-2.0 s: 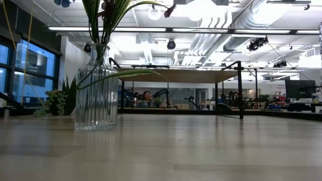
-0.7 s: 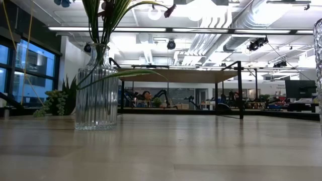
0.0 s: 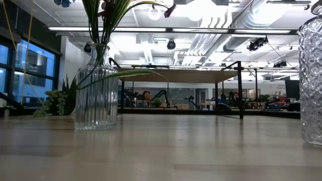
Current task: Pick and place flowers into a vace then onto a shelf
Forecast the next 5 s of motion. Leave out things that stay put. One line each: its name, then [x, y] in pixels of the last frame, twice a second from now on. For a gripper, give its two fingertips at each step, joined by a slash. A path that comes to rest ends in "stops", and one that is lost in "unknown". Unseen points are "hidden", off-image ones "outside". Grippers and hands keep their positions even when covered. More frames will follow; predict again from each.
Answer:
diamond-cut glass vase with flowers: [314, 78] [313, 78] [312, 78] [309, 78] [308, 78] [307, 78] [307, 78] [306, 78] stops

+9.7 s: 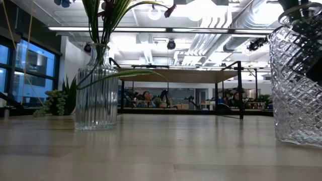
diamond-cut glass vase with flowers: [302, 78] [301, 78] [300, 78] [300, 77] [299, 73] [297, 63] [296, 52] [299, 38] [304, 30] [290, 20] [266, 9]
right gripper: [306, 75]/[291, 75] [300, 79]/[289, 78] [295, 83]/[288, 80] [291, 85]/[286, 81] [290, 82]/[285, 78] [287, 73]/[282, 69] [286, 63]/[281, 60] [292, 44]/[286, 46] [304, 28]/[295, 31] [294, 12]/[284, 15] outside

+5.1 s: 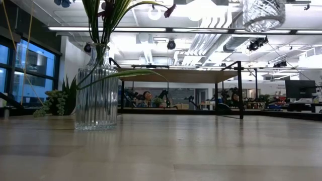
diamond-cut glass vase with flowers: [264, 8] [254, 7] [245, 7] [228, 9] [209, 13] [204, 17] [206, 23] [205, 29] [206, 35] [206, 39] [206, 41]
right gripper: outside outside outside outside [204, 11]/[217, 13] [199, 20]/[212, 22] [201, 27]/[214, 28] [201, 34]/[213, 34] [202, 42]/[213, 41] [203, 47]/[214, 45] [202, 49]/[214, 48]

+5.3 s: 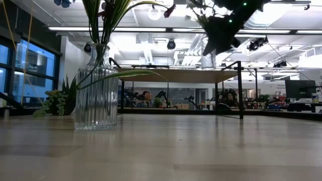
right gripper: [203, 55]/[215, 55] [204, 55]/[216, 55] [204, 56]/[216, 55] [202, 59]/[214, 58] [203, 60]/[215, 59] [205, 61]/[217, 60] [207, 62]/[219, 61] [208, 62]/[220, 61] stops

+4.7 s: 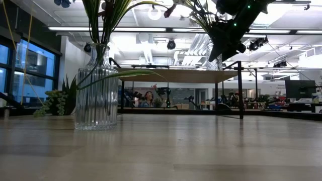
right gripper: [209, 61]/[221, 61] [210, 63]/[222, 63] [214, 68]/[223, 70] [216, 65]/[225, 67] [224, 50]/[234, 55] [234, 8]/[237, 25] outside outside outside outside outside

